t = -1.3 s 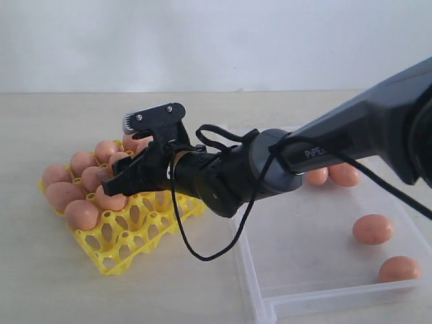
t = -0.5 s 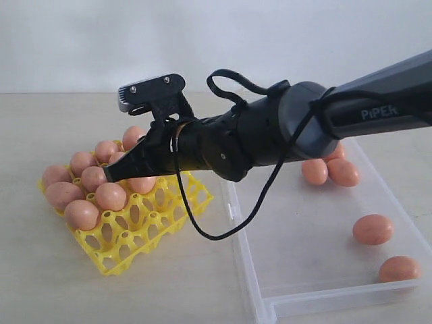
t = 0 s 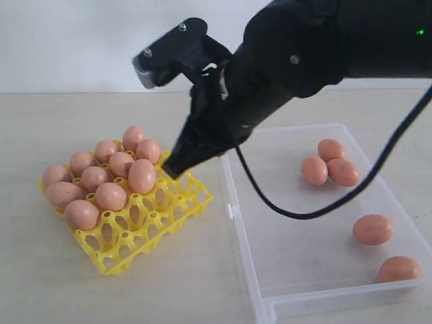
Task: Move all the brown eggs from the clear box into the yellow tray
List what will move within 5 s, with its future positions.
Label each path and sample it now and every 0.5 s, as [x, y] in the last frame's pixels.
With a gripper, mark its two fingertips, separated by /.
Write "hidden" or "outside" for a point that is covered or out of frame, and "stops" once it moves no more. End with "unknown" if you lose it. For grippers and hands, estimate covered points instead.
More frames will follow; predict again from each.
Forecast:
brown egg: [373, 229] [373, 229] [373, 229] [373, 229] [356, 212] [339, 194] [227, 122] [174, 148] [150, 86] hidden [146, 120]
robot's right gripper: [200, 140]/[201, 139] [360, 163]/[360, 163] [382, 246]/[376, 231] [366, 233]/[355, 198] [378, 261]/[365, 229] [332, 226]/[339, 204] [214, 68]/[235, 74] [140, 146]/[156, 146] [127, 96]/[151, 78] [168, 37]/[189, 55] [130, 108]/[152, 112]

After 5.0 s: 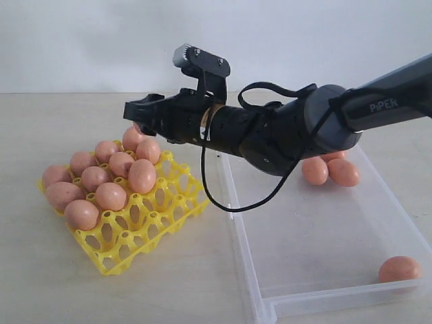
brown egg: [146, 120] [152, 135] [158, 151] [163, 166] stops
brown egg: [315, 170] [319, 170] [324, 171] [328, 171] [328, 171] [328, 171] [328, 171] [328, 171] [325, 172] [325, 171] hidden
brown egg: [344, 173] [348, 173] [352, 174] [356, 174] stops
brown egg: [400, 271] [403, 273] [406, 275] [409, 276] stops
brown egg: [331, 151] [336, 151] [340, 152] [345, 152] [345, 152] [345, 152] [345, 152] [345, 152] [345, 152] hidden [347, 153]
clear plastic box: [323, 219] [326, 219] [329, 219] [332, 219] stops
robot's right gripper: [130, 108]/[152, 112] [143, 150]/[165, 149] [152, 160]/[173, 158] [143, 153]/[169, 151] [141, 150]/[167, 148] [111, 123]/[125, 116] [403, 70]/[404, 69] [308, 131]/[335, 129] [309, 170]/[337, 167] [312, 184]/[333, 181] [279, 93]/[302, 95]

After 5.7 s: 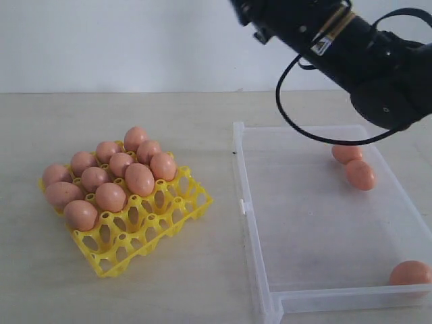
brown egg: hidden [55, 58] hidden hidden hidden hidden hidden [101, 232] stops
robot's right gripper: outside [29, 97]/[60, 86] [57, 218]/[82, 199] [67, 236]/[91, 218] [73, 236]/[97, 217] [71, 238]/[102, 214] [72, 238]/[102, 214] [70, 220]/[101, 195] [71, 124]/[104, 107] [369, 86]/[370, 86] [358, 138]/[369, 132]

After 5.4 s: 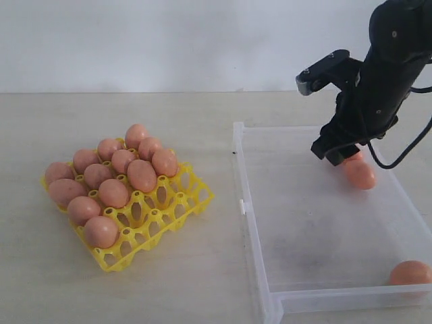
brown egg: [360, 175] [362, 180] [364, 184] [367, 192] [331, 139] [290, 77] hidden hidden hidden [169, 144] [150, 190]
robot's right gripper: [332, 159]/[356, 141] [336, 169]/[359, 151] [334, 187]/[356, 170] [344, 199]/[368, 184] [313, 190]/[337, 184] [234, 33]/[266, 31] outside outside outside [150, 149]/[166, 141] [130, 199]/[143, 185]

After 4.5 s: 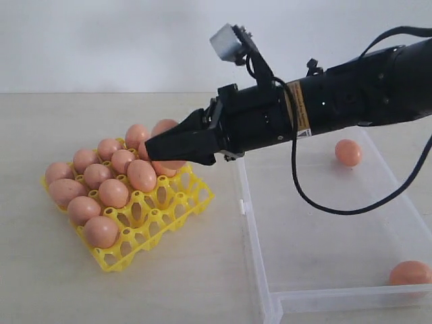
brown egg: [169, 144] [150, 190] [130, 170] [131, 175] [130, 189] [130, 194] [132, 205] [133, 213] stops
robot's right gripper: [150, 149]/[166, 141] [130, 199]/[143, 185] [111, 179]/[130, 158] [111, 180]/[131, 169] [103, 198]/[125, 185] [109, 201]/[130, 188] [104, 203]/[134, 186] [97, 201]/[128, 183] [80, 133]/[83, 130] [202, 60]/[202, 60] outside

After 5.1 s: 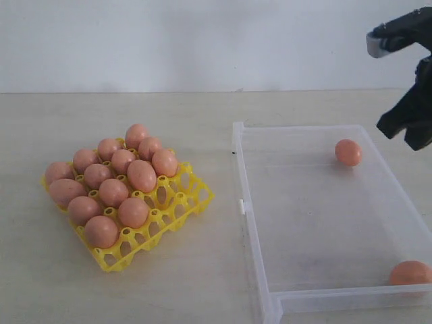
brown egg: [411, 277] [411, 277] [411, 277] [411, 277] [400, 267] [372, 244] [344, 220] [318, 121] hidden hidden [145, 166]
robot's right gripper: [419, 140]/[419, 140] [379, 199]/[379, 198] [387, 215]/[390, 208] outside/[422, 231] [424, 277]/[405, 243] [404, 280]/[393, 255] [342, 242]/[351, 221] [282, 118]/[308, 121] outside/[373, 3] [141, 54]/[163, 56] [124, 171]/[139, 175]

